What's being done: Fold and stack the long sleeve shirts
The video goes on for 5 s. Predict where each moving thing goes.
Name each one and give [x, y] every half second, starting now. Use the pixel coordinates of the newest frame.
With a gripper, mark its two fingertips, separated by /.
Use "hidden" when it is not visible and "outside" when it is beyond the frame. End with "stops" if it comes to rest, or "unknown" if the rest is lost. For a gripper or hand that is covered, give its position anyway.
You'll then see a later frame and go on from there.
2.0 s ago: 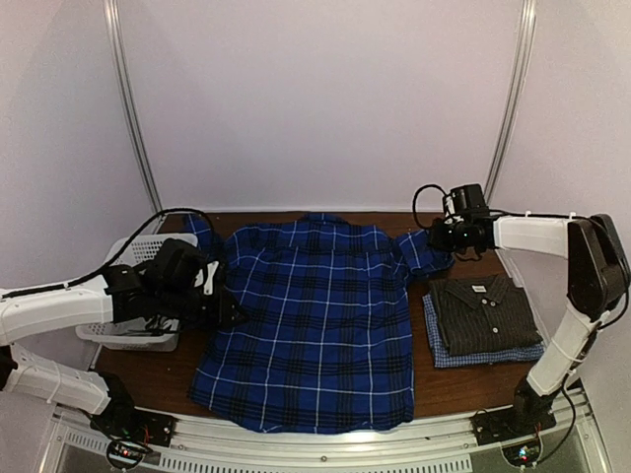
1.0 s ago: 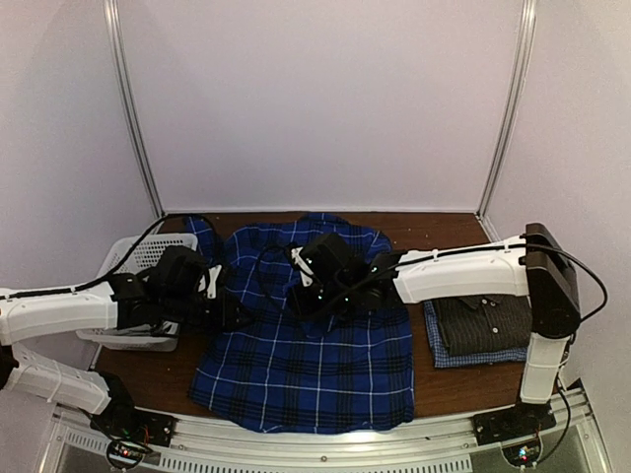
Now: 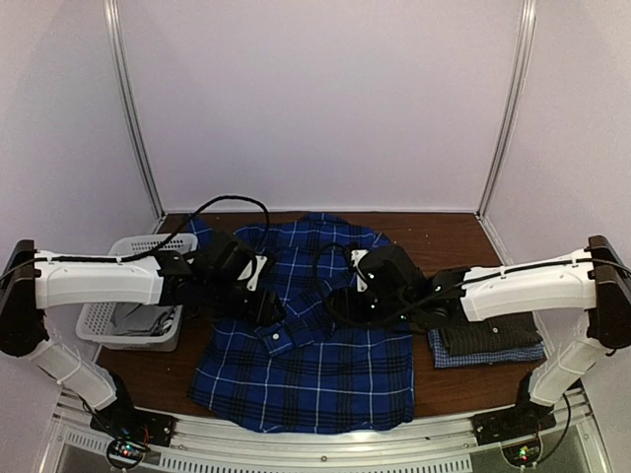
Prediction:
left gripper: [286, 313]/[273, 328] [289, 340]/[274, 355] [289, 347]/[277, 362] [290, 329]/[286, 337] [303, 286]/[300, 292] [305, 258]/[303, 262] [277, 269]/[276, 273] [257, 295]/[256, 299] [252, 309]/[250, 313] [256, 310]/[253, 314] [256, 289]/[253, 292]
right gripper: [324, 304]/[331, 316] [331, 311]/[337, 322] [340, 312]/[346, 323] [354, 309]/[360, 321] [379, 309]/[384, 321] [399, 314]/[404, 326] [393, 330]/[399, 341] [375, 329]/[382, 341] [370, 329]/[377, 341] [372, 329]/[379, 340] [378, 340]/[385, 352]

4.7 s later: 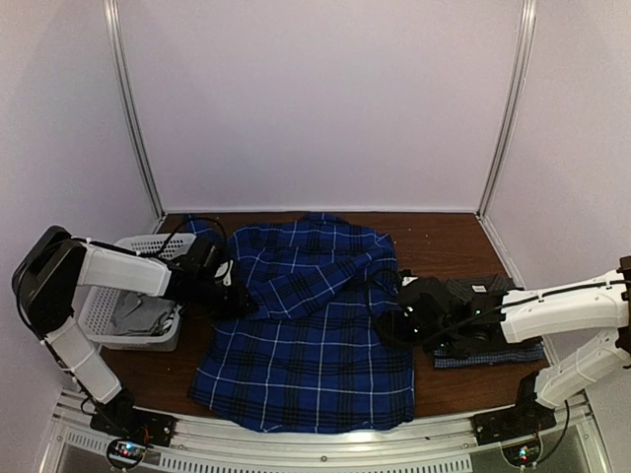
blue plaid long sleeve shirt: [306, 319] [305, 318] [305, 317] [303, 316] [290, 312] [278, 311] [274, 312] [274, 315] stops
left gripper: [258, 307]/[255, 311] [254, 272]/[251, 276] [249, 236]/[247, 240] [242, 224]/[240, 228] [228, 197]/[226, 201] [213, 184]/[211, 189] [208, 182]/[206, 187] [208, 194]/[206, 199] [201, 195]/[200, 200] [192, 201]/[191, 206] [186, 223]/[185, 228]
right gripper: [374, 328]/[381, 340] [382, 350]/[389, 362] [391, 372]/[398, 384] [393, 398]/[398, 406] [363, 400]/[366, 405] [312, 397]/[316, 402] [285, 399]/[291, 406] [309, 339]/[316, 348] [330, 288]/[336, 297] [343, 251]/[348, 260] [340, 248]/[344, 256]

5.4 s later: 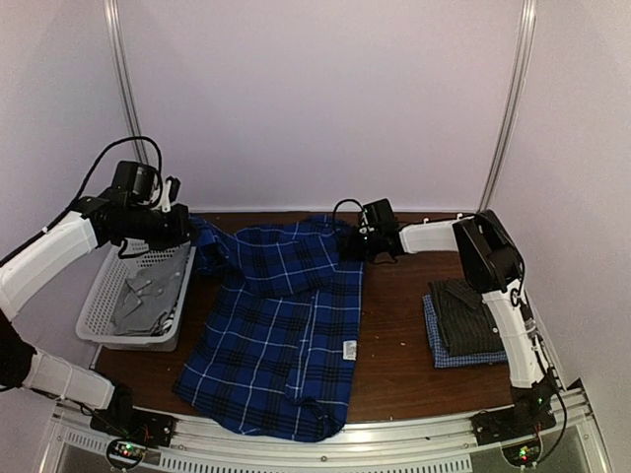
blue plaid long sleeve shirt: [274, 318] [288, 313] [299, 309] stops
left gripper: [197, 230]/[196, 235] [214, 235]/[213, 239] [228, 238]/[226, 242] [227, 236]/[225, 241] [226, 236]/[224, 240] [227, 237]/[225, 242] [233, 237]/[231, 242] [269, 246]/[265, 251] [324, 300]/[320, 304] [339, 326]/[335, 330] [347, 350]/[339, 355]
right gripper: [341, 249]/[344, 254] [349, 230]/[352, 235] [357, 217]/[361, 222] [359, 270]/[366, 280] [353, 353]/[360, 365] [334, 389]/[341, 399] [333, 387]/[339, 395] [356, 324]/[364, 336] [392, 310]/[399, 322] [393, 319]/[400, 331] [392, 322]/[399, 334]

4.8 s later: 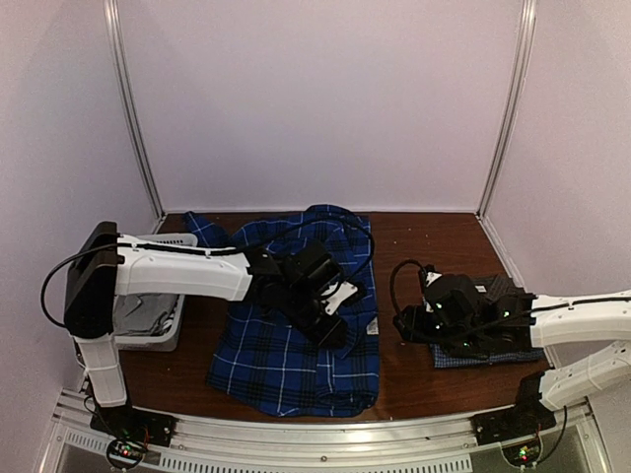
left gripper: [345, 342]/[341, 346] [351, 366]/[335, 374] [313, 310]/[303, 317] [317, 306]/[309, 313] [315, 306]/[311, 311] [313, 306]/[309, 310] [303, 297]/[299, 301] [295, 296]/[290, 301] [305, 281]/[299, 287] [310, 280]/[303, 287] [310, 283]/[305, 287]
right gripper: [393, 321]/[400, 333] [390, 323]/[397, 335] [382, 345]/[389, 356] [382, 355]/[388, 367] [379, 361]/[385, 371] [380, 364]/[384, 371] [364, 365]/[368, 373] [360, 363]/[367, 373] [369, 339]/[376, 350] [348, 338]/[355, 349] [340, 364]/[345, 371]

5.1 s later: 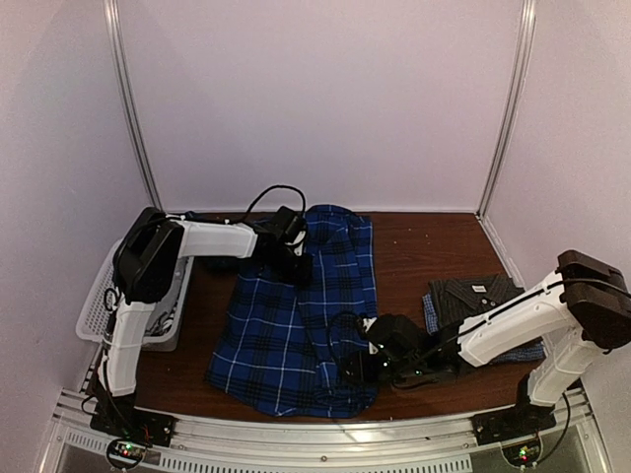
blue plaid long sleeve shirt: [298, 312] [312, 308] [322, 306] [322, 305] [322, 305] [322, 305] [322, 305] [323, 305] [325, 306] [330, 311] [330, 311]
left gripper: [310, 283]/[306, 287] [322, 279]/[318, 283] [317, 264]/[312, 268] [279, 225]/[270, 231] [208, 215]/[198, 222] [201, 217]/[193, 224] [202, 218]/[197, 223] [216, 208]/[212, 212] [254, 219]/[251, 223] [294, 286]/[289, 292] [302, 293]/[292, 302]
right gripper: [340, 372]/[344, 378] [369, 368]/[373, 373] [384, 355]/[388, 361] [369, 332]/[376, 341] [366, 343]/[373, 352] [367, 341]/[374, 351] [367, 338]/[374, 348] [368, 334]/[375, 345] [373, 327]/[380, 338] [377, 323]/[384, 334] [374, 321]/[381, 332]

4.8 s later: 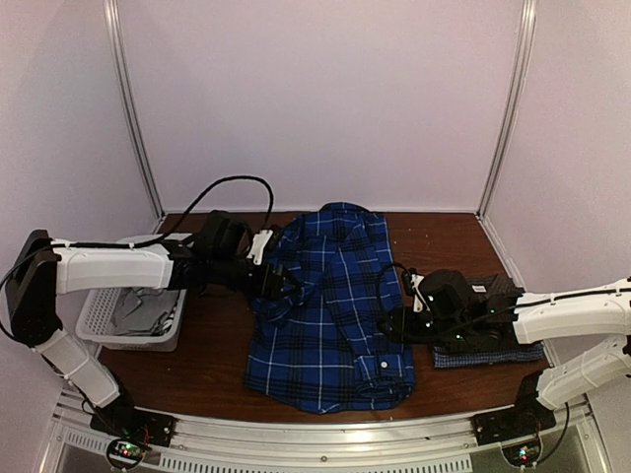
left gripper: [301, 286]/[292, 295] [304, 304]/[292, 314] [296, 297]/[288, 306] [296, 287]/[292, 293] [293, 314]/[285, 324] [289, 327]/[278, 342] [290, 324]/[282, 333] [293, 309]/[289, 314] [290, 288]/[287, 292] [293, 277]/[291, 281] [295, 272]/[293, 276]
right gripper: [378, 323]/[385, 334] [368, 316]/[375, 328] [360, 313]/[367, 325] [341, 293]/[350, 306] [335, 302]/[343, 315] [323, 313]/[332, 325] [323, 314]/[332, 326] [323, 316]/[331, 328] [315, 320]/[323, 330] [302, 314]/[311, 323] [295, 302]/[303, 310]

